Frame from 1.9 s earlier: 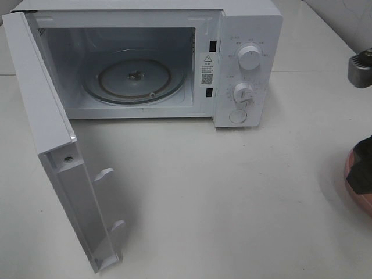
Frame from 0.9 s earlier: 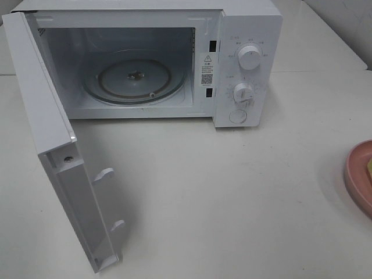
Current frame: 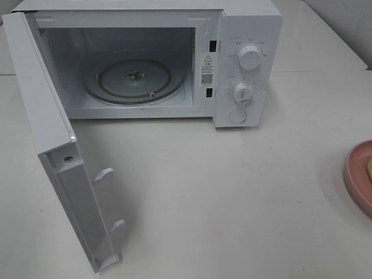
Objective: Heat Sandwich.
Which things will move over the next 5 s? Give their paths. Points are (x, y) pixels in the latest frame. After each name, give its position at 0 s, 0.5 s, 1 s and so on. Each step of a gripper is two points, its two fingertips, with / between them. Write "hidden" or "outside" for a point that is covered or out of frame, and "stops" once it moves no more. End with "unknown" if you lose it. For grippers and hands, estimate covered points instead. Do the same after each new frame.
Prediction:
white microwave door: (59, 134) (59, 134) (59, 134) (59, 134) (59, 134) (59, 134) (66, 132) (74, 129) (112, 96) (124, 78) (123, 74)
left gripper: outside outside outside outside outside outside outside (35, 92)/(35, 131) (92, 76)/(101, 111) (141, 62)/(162, 92) (172, 55)/(199, 81)

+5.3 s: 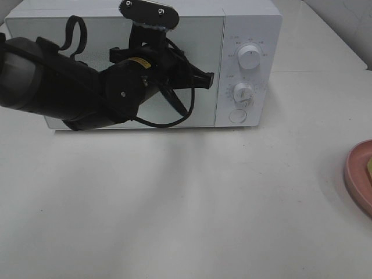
left gripper: (184, 56)/(212, 80) (188, 58)/(216, 82) (181, 56)/(210, 78) (190, 100)/(192, 125) (155, 119)/(161, 145) outside outside outside outside outside outside

